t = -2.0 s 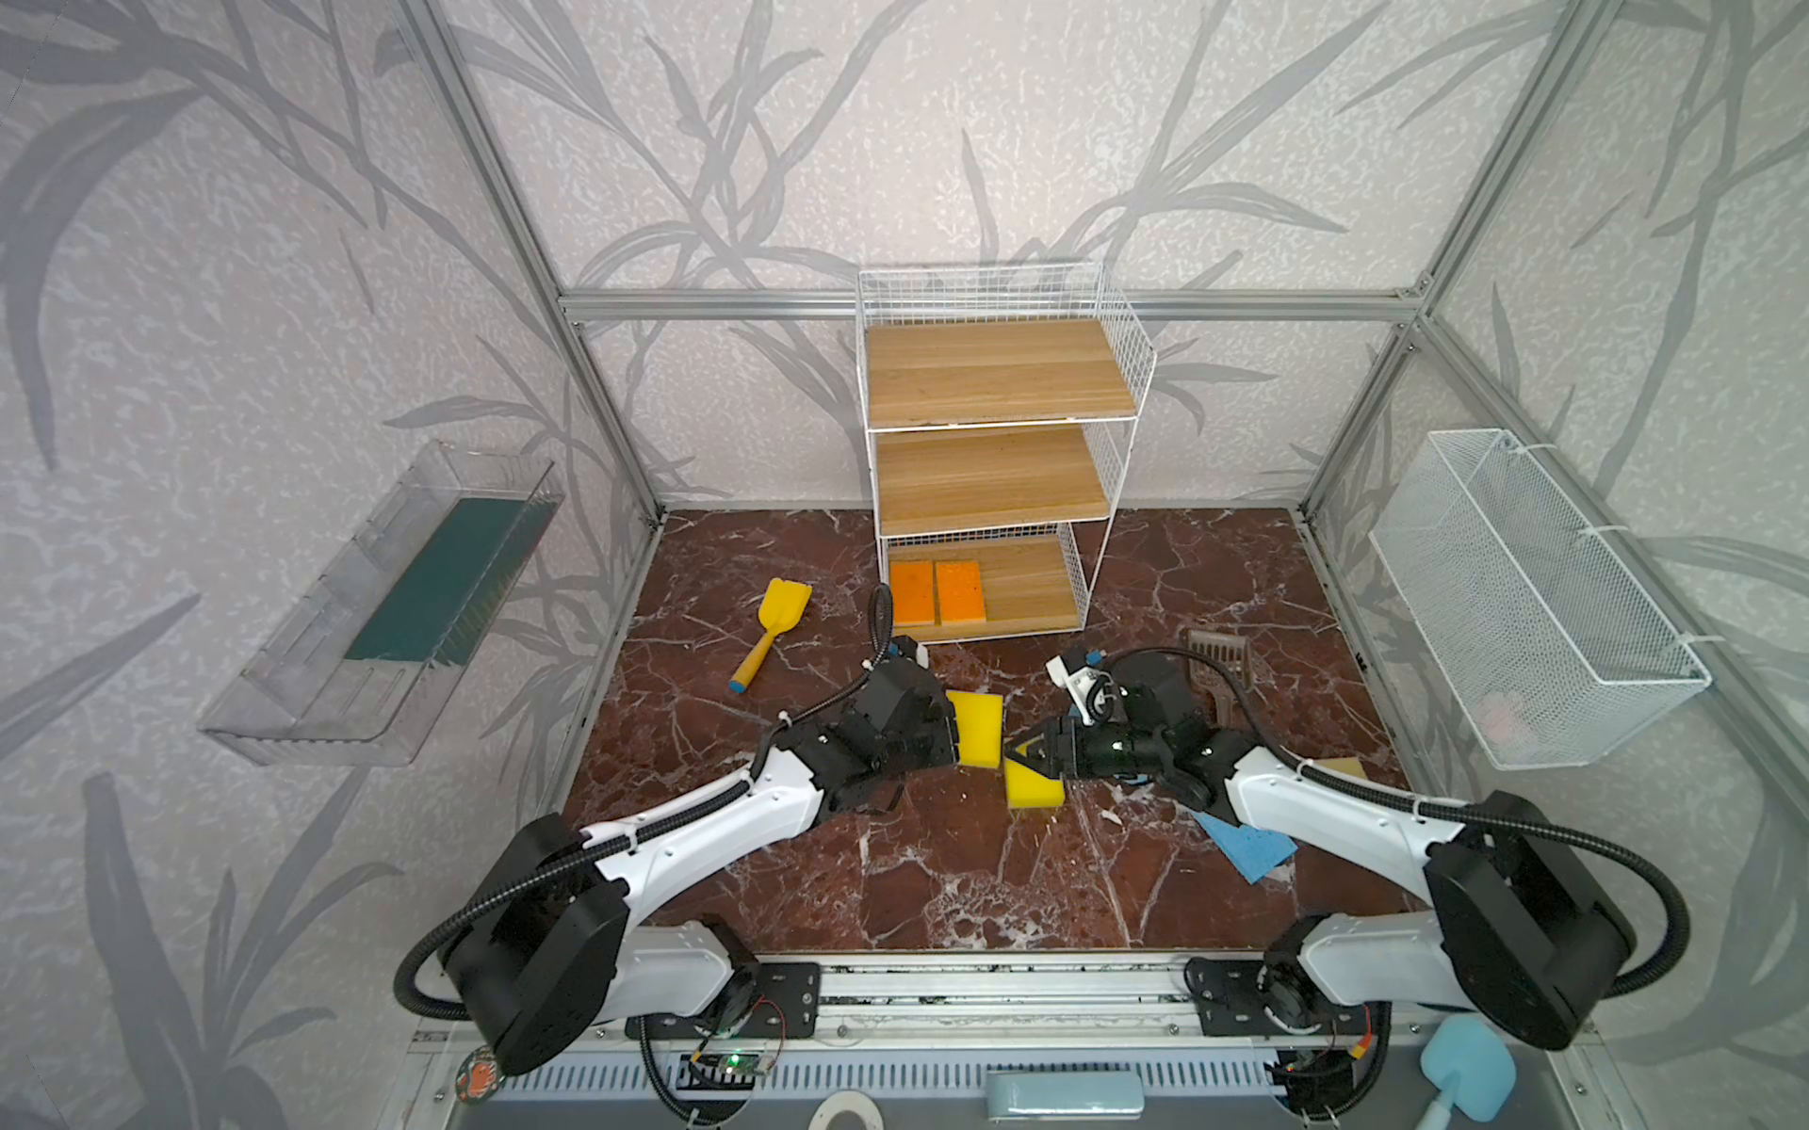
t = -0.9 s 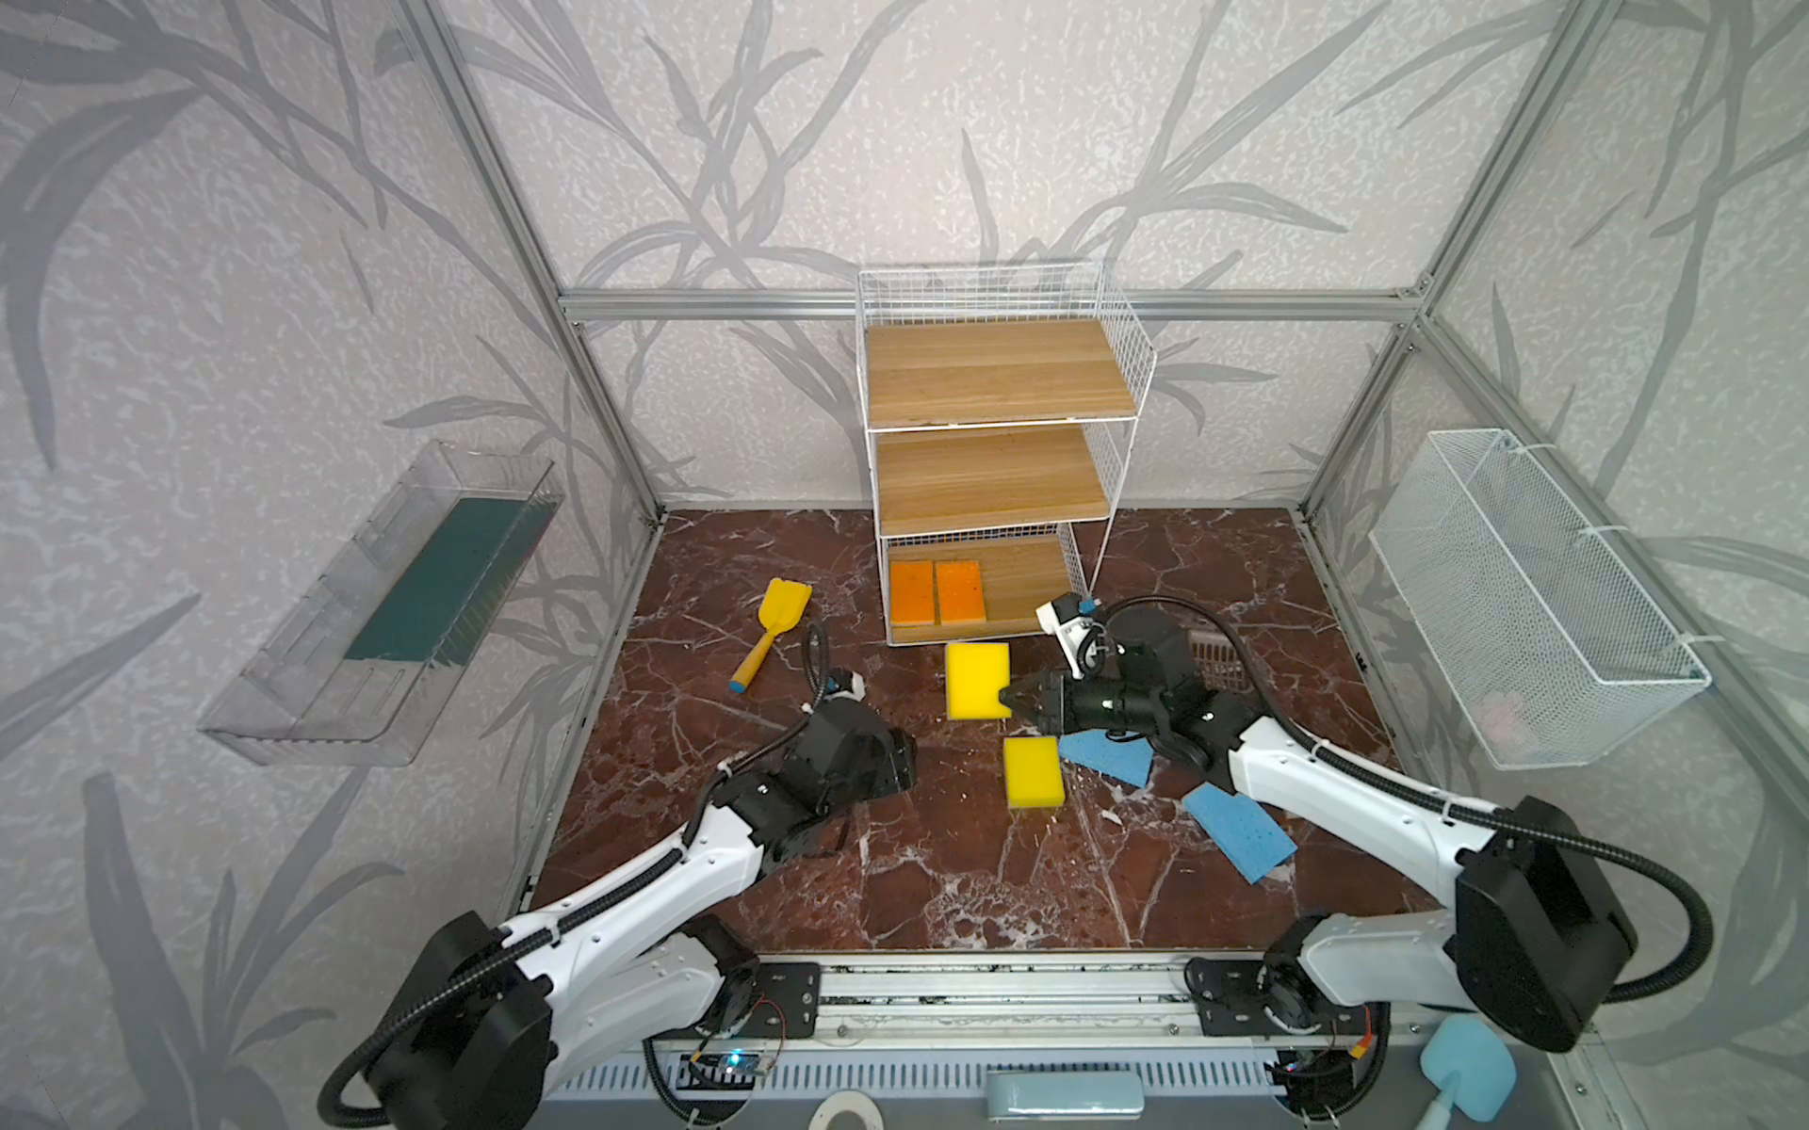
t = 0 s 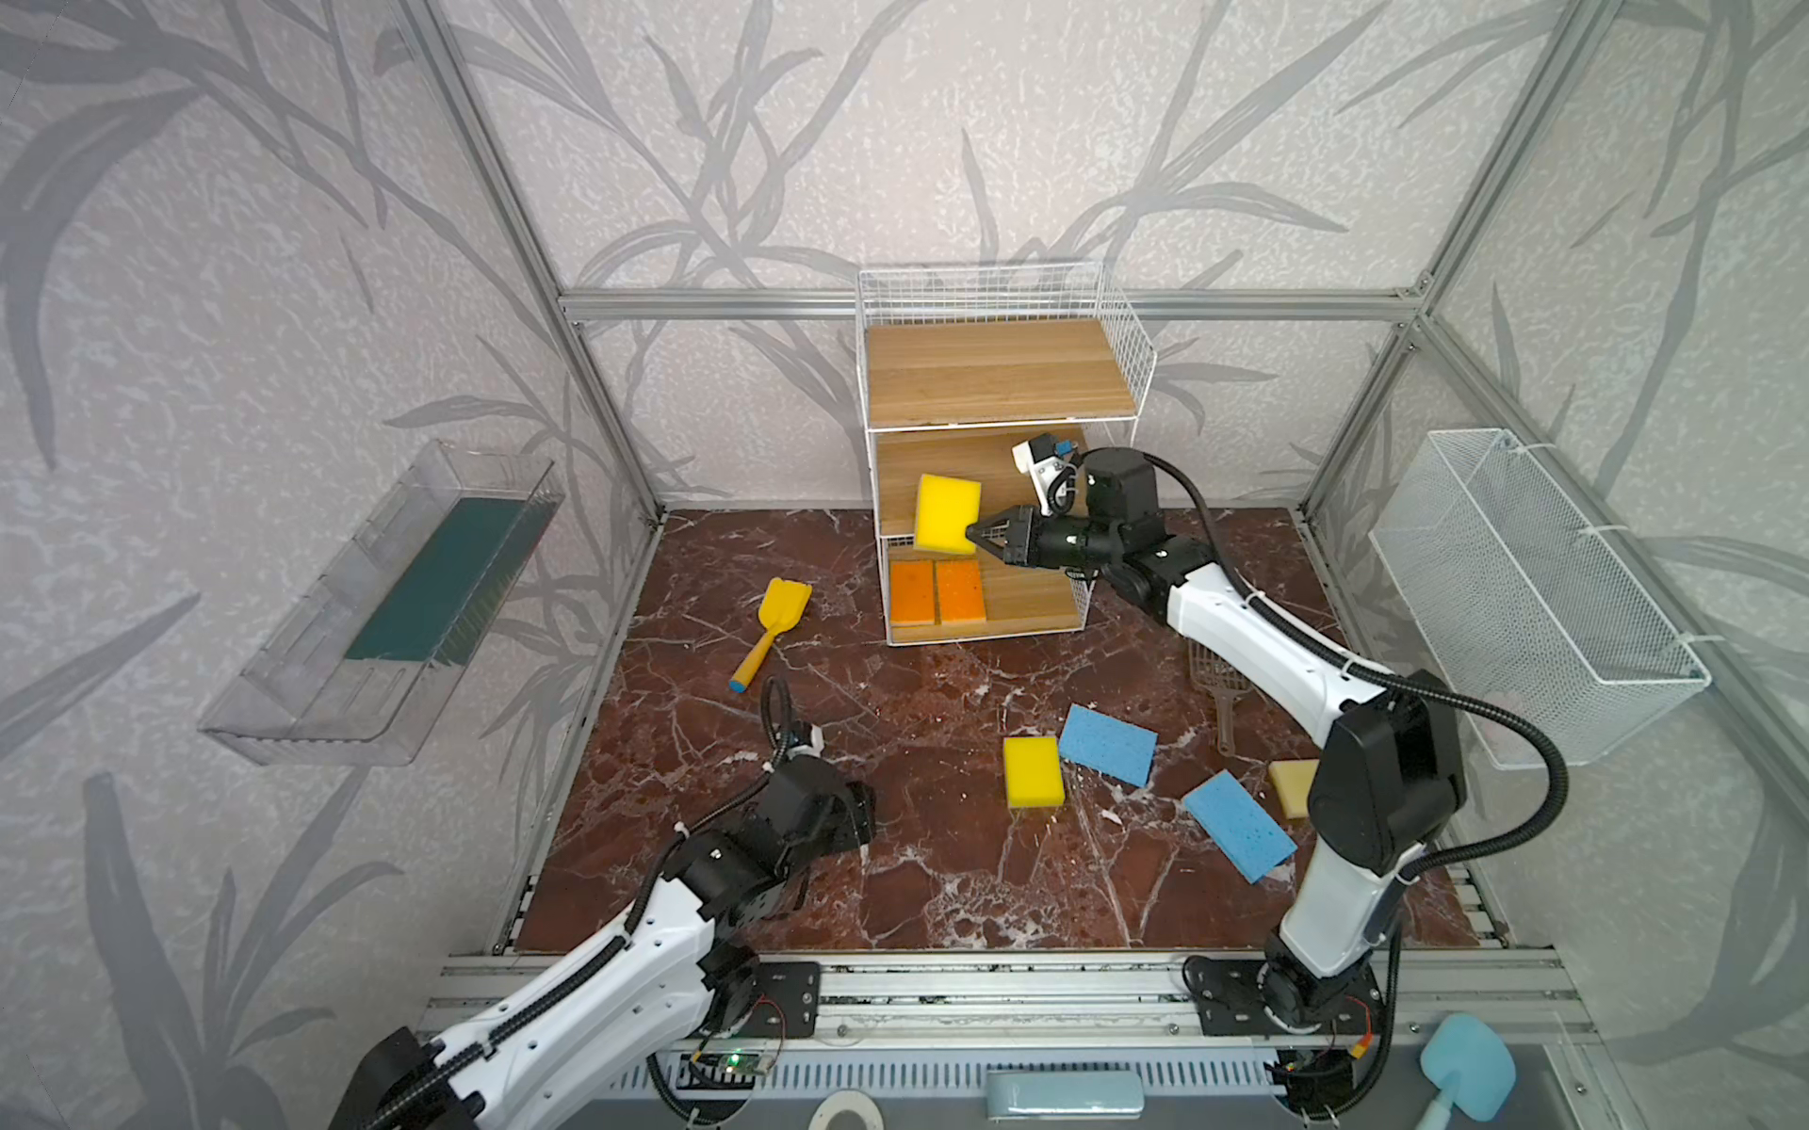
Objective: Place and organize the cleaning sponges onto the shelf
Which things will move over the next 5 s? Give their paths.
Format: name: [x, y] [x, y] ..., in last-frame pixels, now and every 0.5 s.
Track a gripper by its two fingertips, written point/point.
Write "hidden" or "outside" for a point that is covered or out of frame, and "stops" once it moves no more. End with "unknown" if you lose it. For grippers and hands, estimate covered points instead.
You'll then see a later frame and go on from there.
yellow sponge: [947, 514] [936, 494] [925, 489] [915, 492] stops
yellow sponge: [1035, 771] [1035, 771] [1035, 771] [1035, 771] [1035, 771] [1035, 771] [1035, 771] [1035, 771] [1035, 771] [1035, 771] [1026, 721]
robot's left gripper: [824, 806]/[873, 796] [824, 808]/[874, 797] [823, 809]/[872, 798] [822, 810]/[871, 799] [821, 811]/[871, 800] [822, 812]/[871, 801] [835, 786]/[886, 778] [871, 770]/[920, 763] stops
robot's right gripper: [968, 530]/[969, 530] [958, 509]/[959, 510] [944, 505]/[945, 506] [937, 495]/[940, 497] [930, 486]/[942, 494] [950, 507]/[964, 515] [1010, 549]/[1023, 556] [1067, 709]/[1085, 713] [1068, 766]/[1089, 772] [1049, 792]/[1069, 797] [1049, 771]/[1054, 772]

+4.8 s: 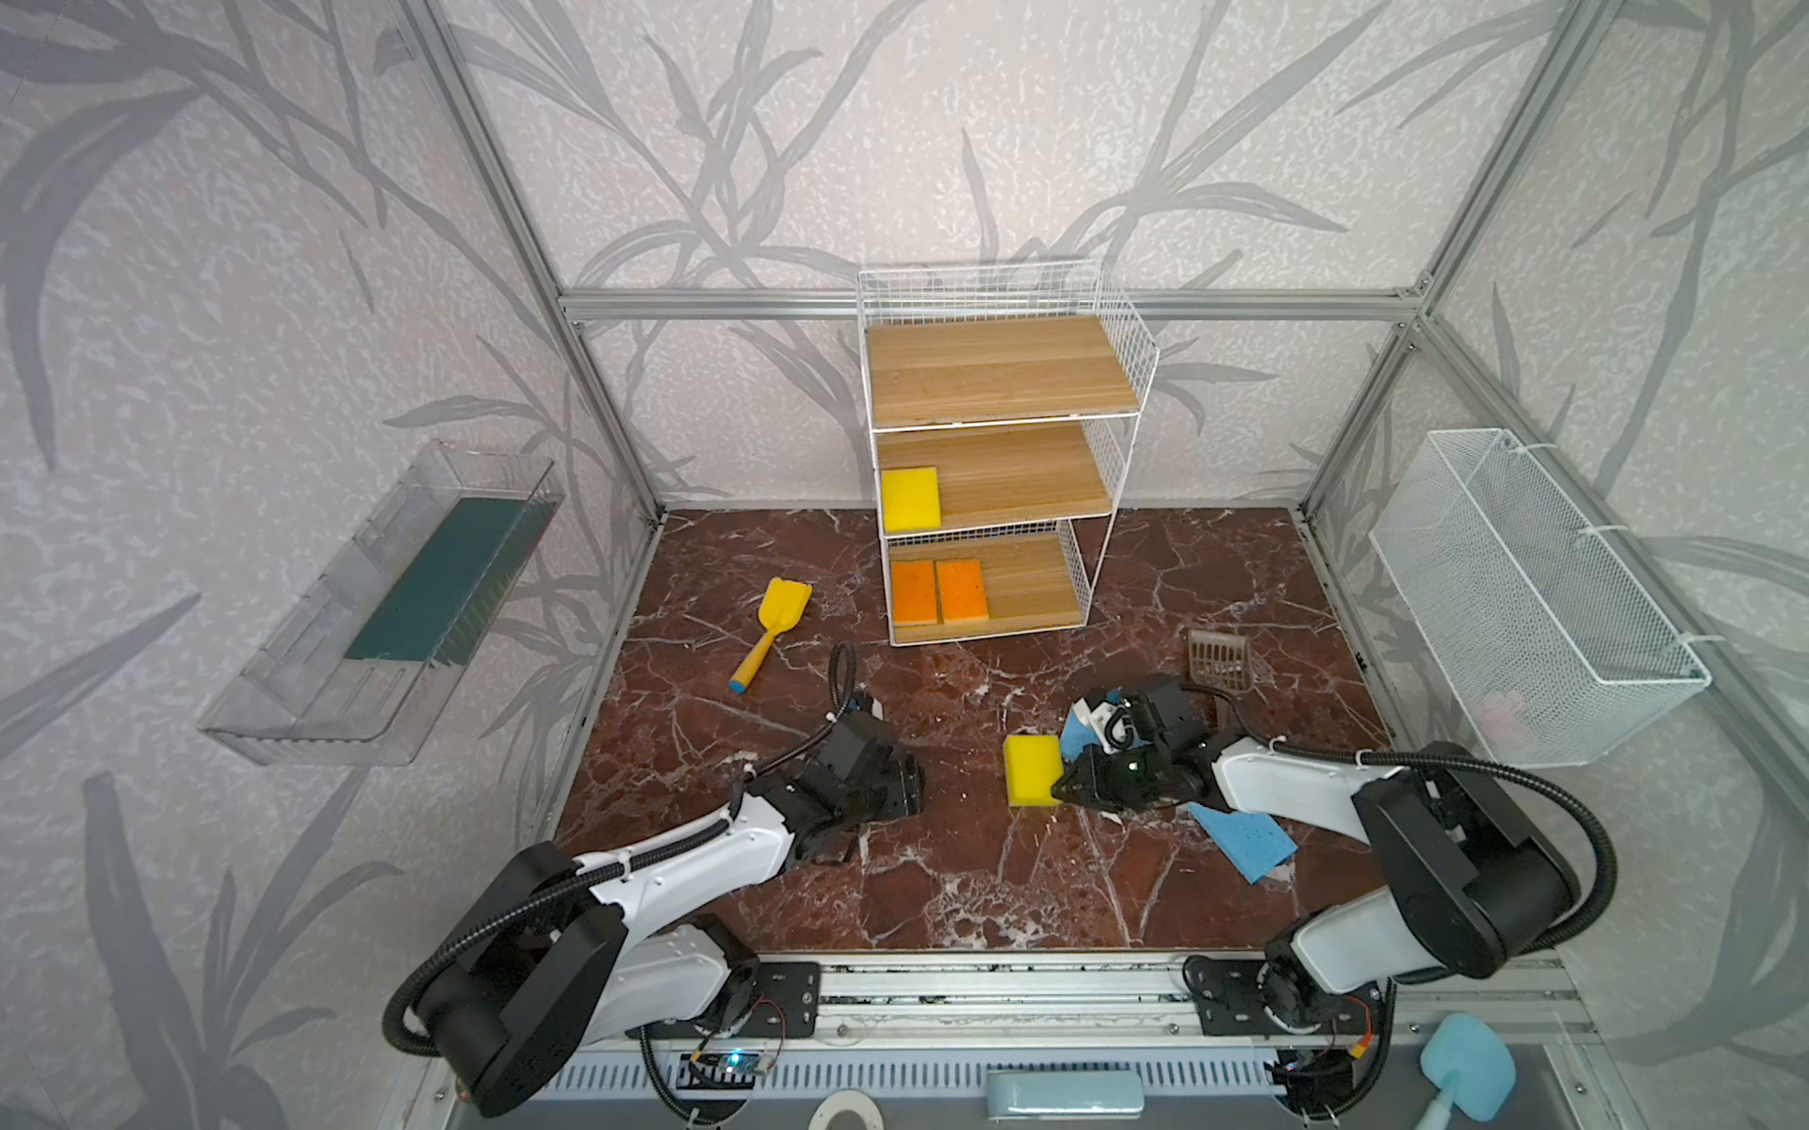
yellow sponge: [1035, 771] [1013, 647] [1003, 556] [998, 509] [990, 489] [981, 475] [979, 482] stops
robot's left gripper: [876, 784]/[923, 778] [871, 780]/[918, 774] [844, 789]/[893, 782] stops
robot's right gripper: [1053, 792]/[1058, 794] [1033, 671]/[1037, 671] [1018, 575]/[1021, 576] [1016, 534]/[1020, 535] [1008, 512]/[1012, 515] [999, 497]/[1004, 500] [999, 500]/[1006, 505] [993, 494]/[1011, 504] [991, 497]/[1015, 509] [999, 517]/[1014, 526] [1003, 498]/[1015, 504]

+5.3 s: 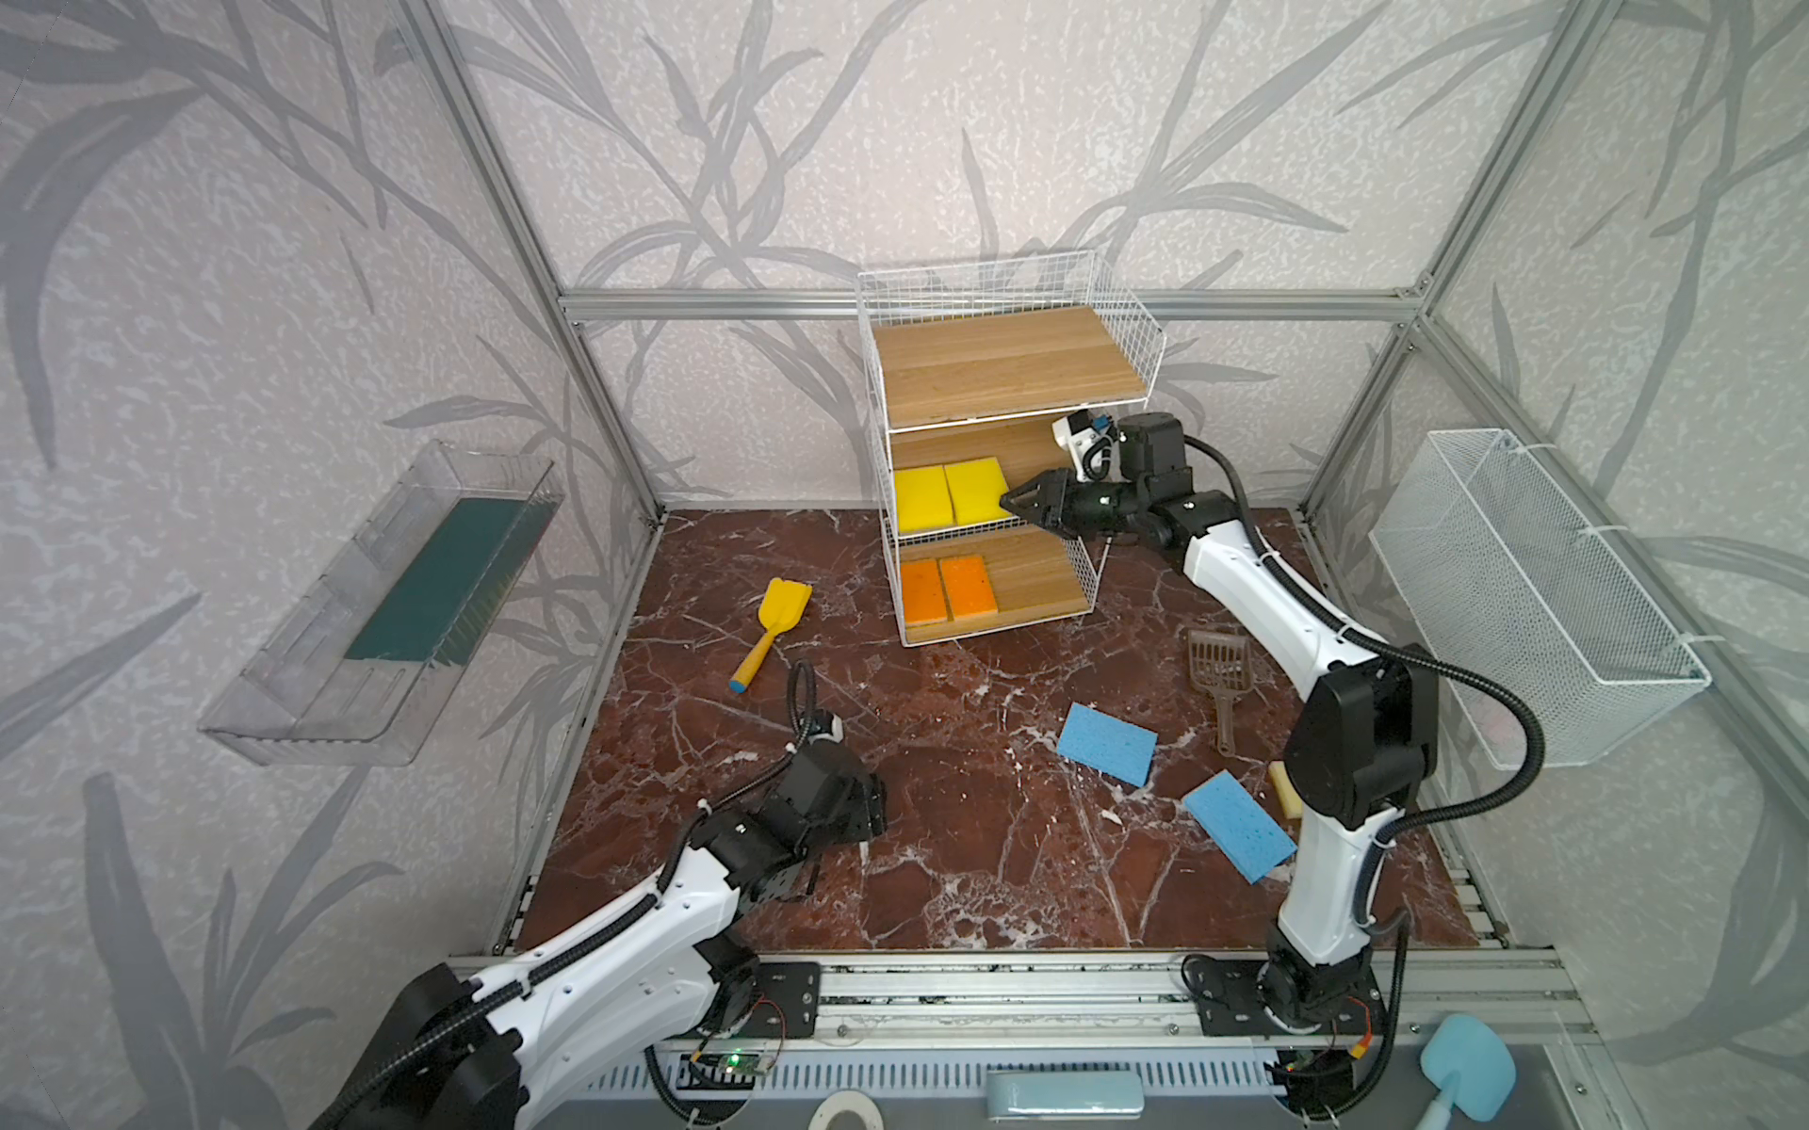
robot's left gripper: [833, 796]/[884, 790] [833, 796]/[884, 789] [833, 796]/[886, 790] [867, 769]/[919, 765] [894, 757]/[944, 753] [861, 771]/[913, 767] [852, 777]/[904, 772] stops
robot's right gripper: [1002, 498]/[1015, 506] [1002, 498]/[1010, 503] [995, 495]/[1017, 506] [1052, 566]/[1077, 572] [1118, 581]/[1140, 592] [1098, 533]/[1122, 536] [1103, 530]/[1109, 530] [1102, 531]/[1120, 532] [1099, 508]/[1106, 508] [1099, 530]/[1107, 529] [1098, 563]/[1105, 562]

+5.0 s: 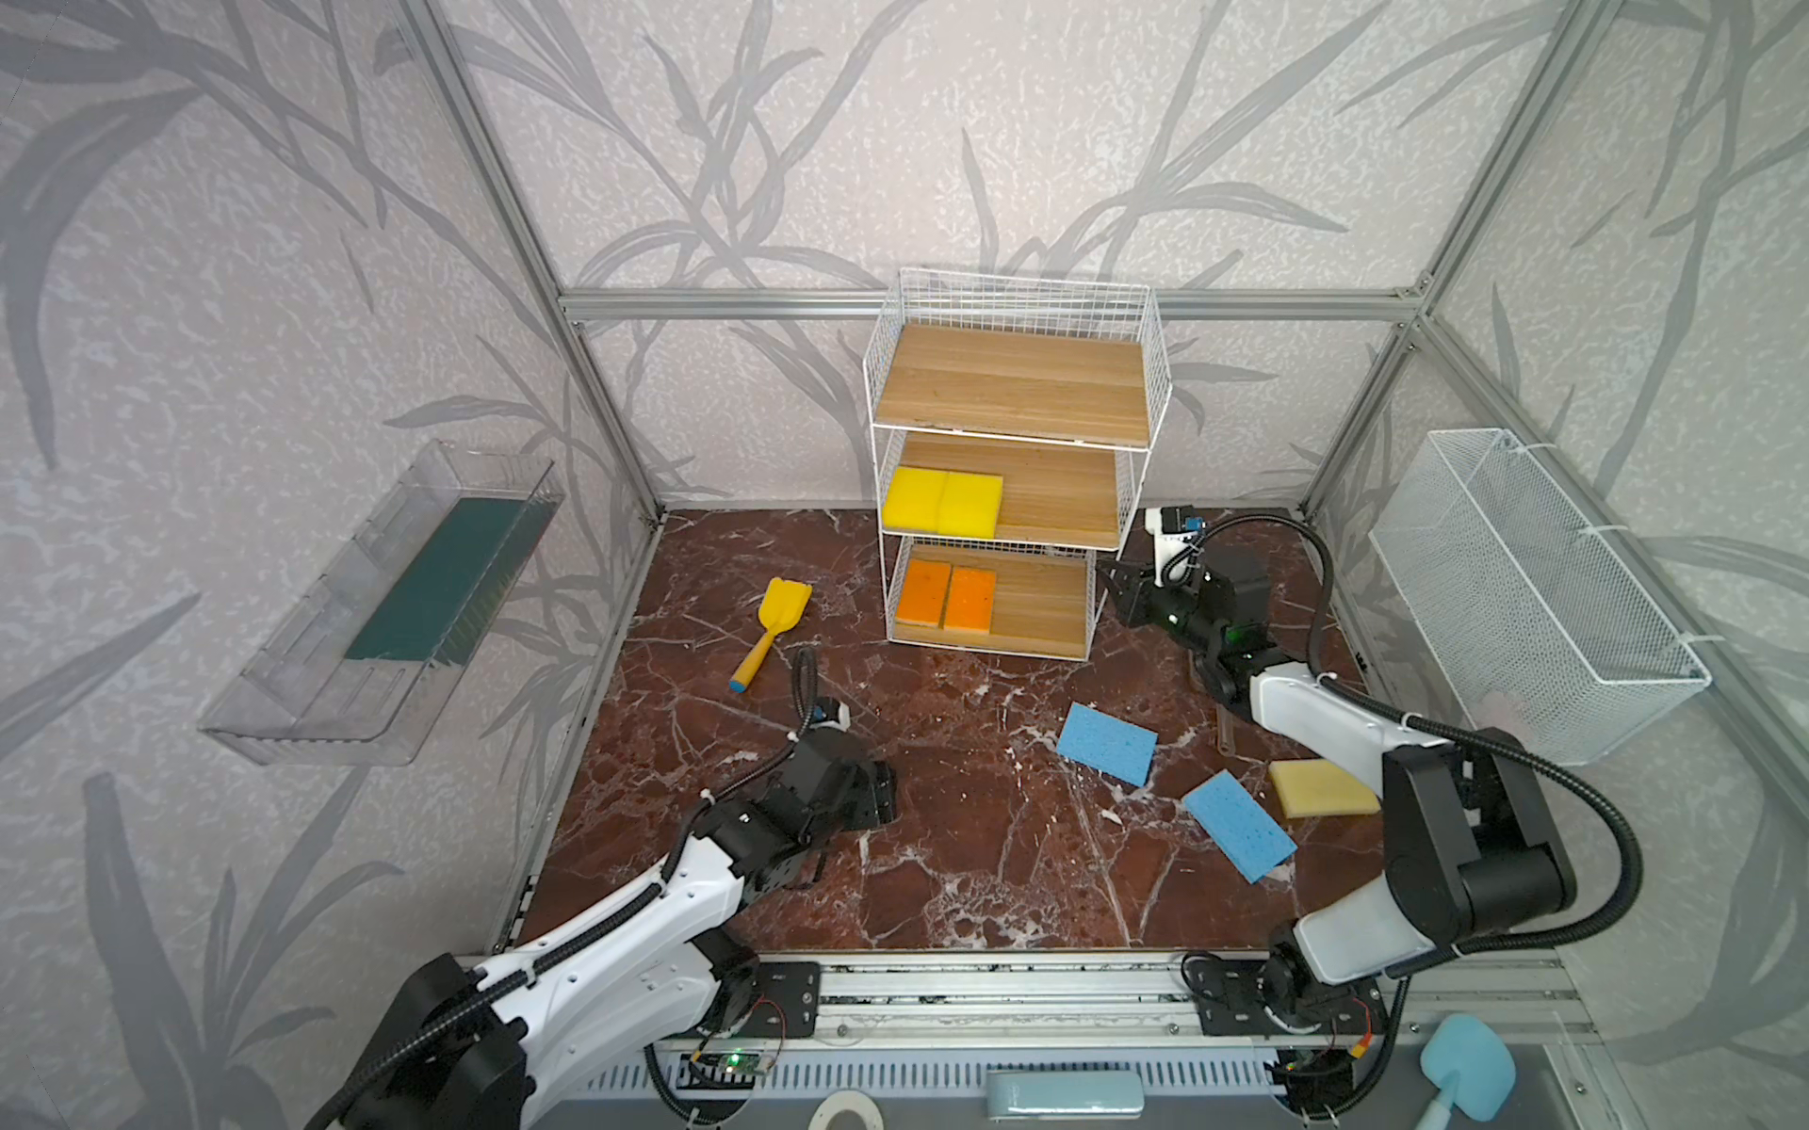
blue sponge: [1108, 746] [1108, 746] [1108, 746] [1107, 746] [1105, 746] [1091, 743] [1078, 740] [1063, 737] [1052, 740] [1023, 749] [992, 763]
robot's left gripper: [843, 784]/[895, 778] [853, 782]/[904, 776] [890, 779]/[937, 777] [898, 770]/[962, 768] [896, 768]/[959, 766] [891, 762]/[955, 760] [890, 764]/[954, 762] [890, 769]/[955, 767] [890, 767]/[954, 765] [906, 766]/[964, 765] [930, 774]/[961, 773]
robot's right gripper: [1098, 563]/[1105, 562] [1115, 571]/[1139, 572] [1155, 633]/[1186, 643] [1140, 715]/[1167, 731] [1118, 742]/[1145, 757] [1044, 789]/[1074, 792] [1106, 728]/[1135, 736] [1081, 741]/[1100, 747] [1070, 760]/[1085, 762] [1043, 781]/[1046, 782] [993, 799]/[1015, 799]

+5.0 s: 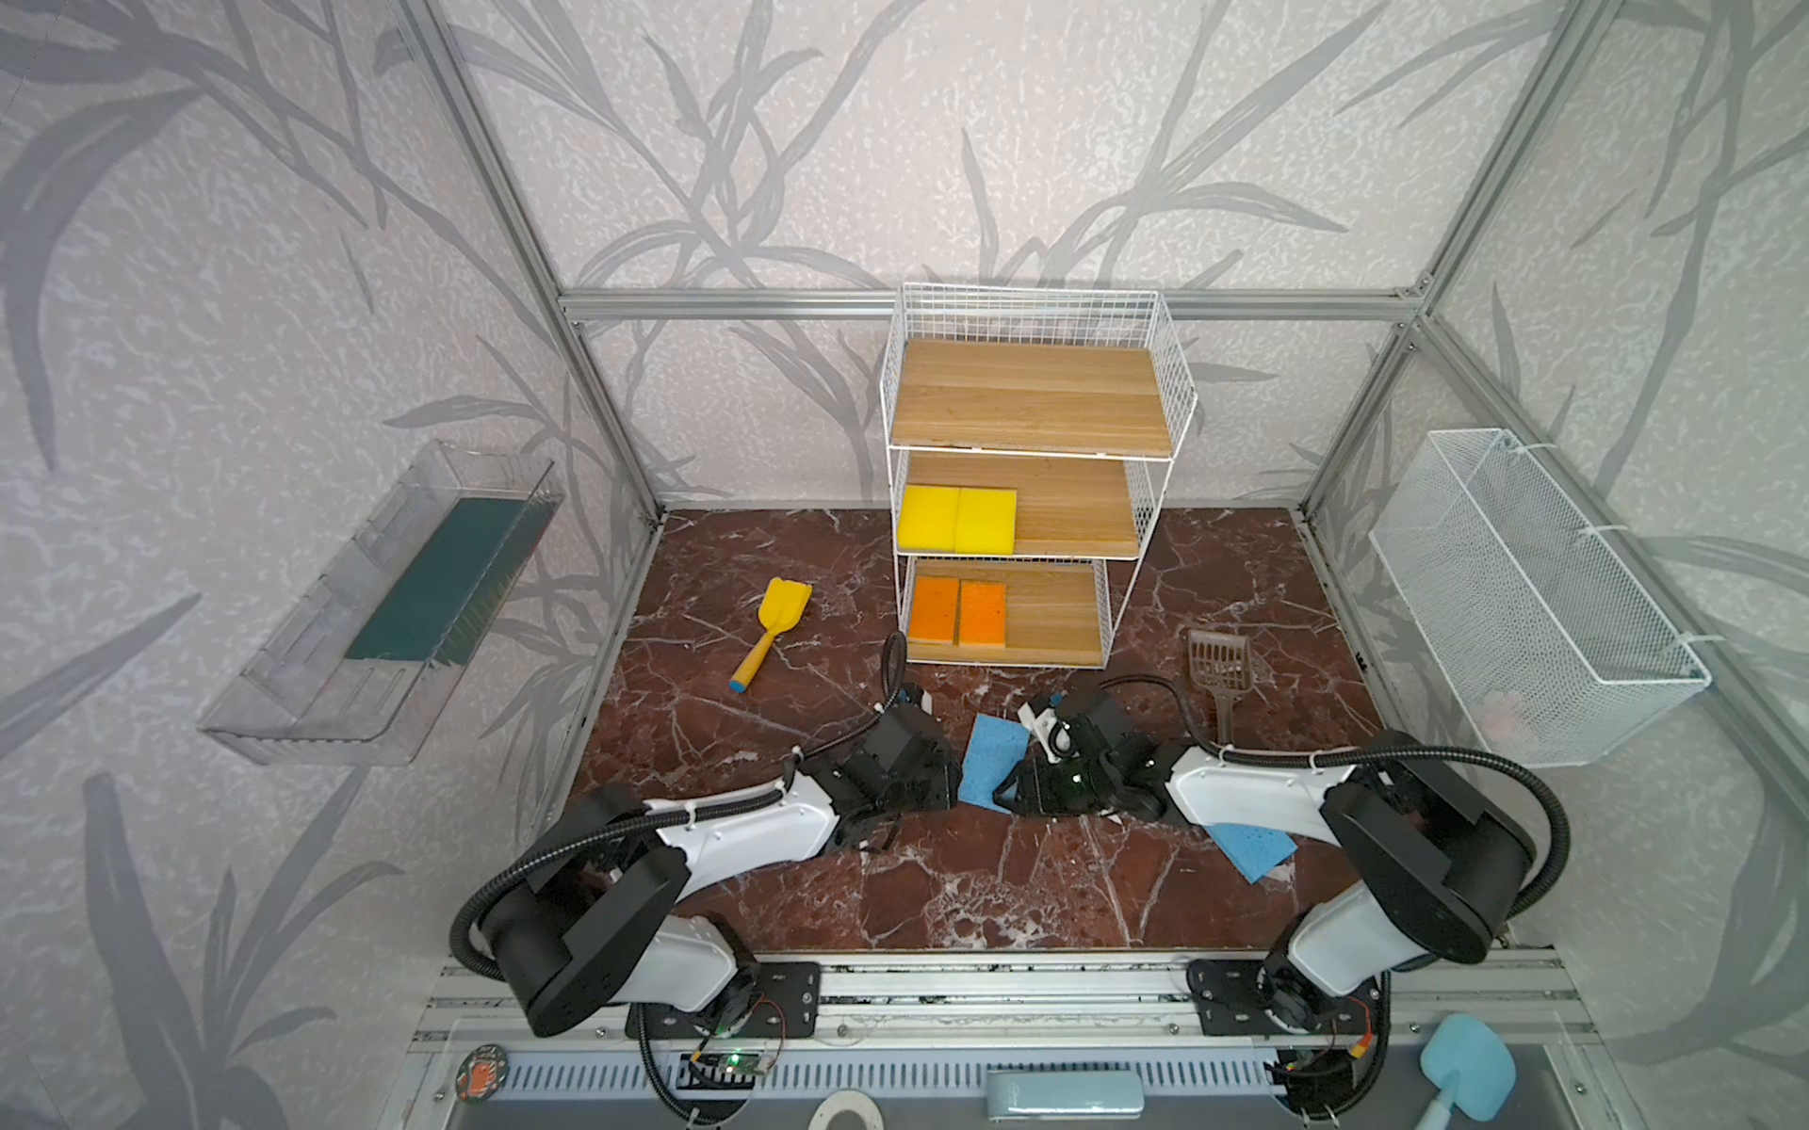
blue sponge: [992, 763] [994, 765] [985, 728] [969, 667] [960, 497] [961, 424] [962, 383] [953, 380] [953, 398] stops
robot's left gripper: [930, 774]/[961, 773] [944, 783]/[972, 783] [961, 782]/[962, 782] [935, 696]/[936, 696] [921, 533]/[922, 533] [926, 430]/[928, 430] [929, 414]/[930, 414] [918, 409]/[919, 409] [904, 413]/[933, 411] [893, 413]/[959, 408] [860, 439]/[924, 433]
robot's right gripper: [993, 799]/[1015, 799] [1029, 764]/[1050, 767] [1051, 764]/[1072, 768] [1078, 744]/[1099, 749] [1075, 762]/[1095, 767] [1066, 767]/[1084, 773] [1062, 767]/[1080, 772] [1061, 767]/[1079, 772] [1062, 769]/[1080, 775] [1067, 760]/[1085, 764] [1082, 692]/[1095, 691]

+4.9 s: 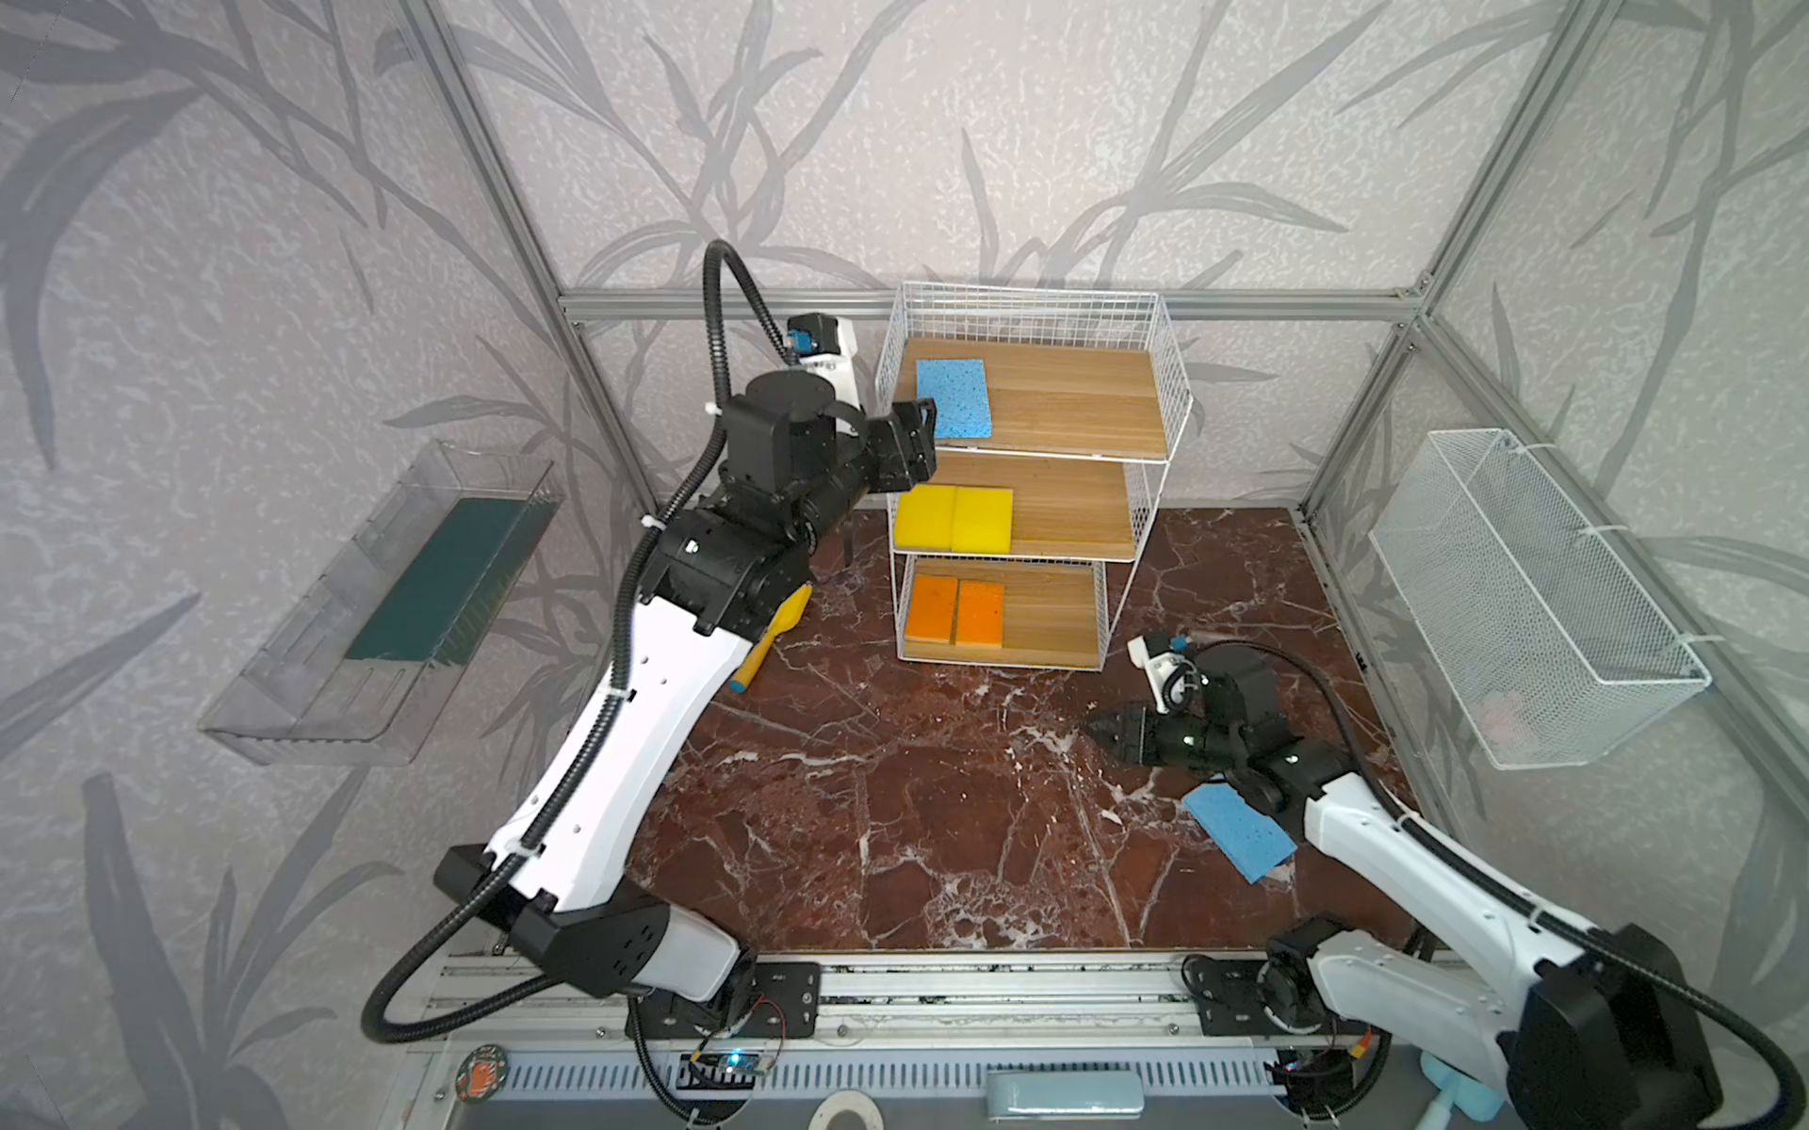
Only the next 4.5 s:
robot's left gripper: [868, 412]/[934, 406] [836, 566]/[894, 557] [823, 656]/[878, 648] [821, 679]/[876, 672] [817, 694]/[871, 686] [812, 700]/[866, 692] [831, 697]/[888, 690] [888, 704]/[946, 705] [890, 741]/[947, 743] [890, 760]/[945, 759]
robot's right gripper: [1080, 724]/[1095, 725] [1036, 546]/[1051, 538] [962, 429]/[998, 417] [948, 388]/[994, 385] [940, 395]/[984, 396] [920, 389]/[961, 391] [956, 403]/[999, 398] [1087, 600]/[1132, 586] [1153, 764]/[1201, 781] [1180, 781]/[1229, 814]

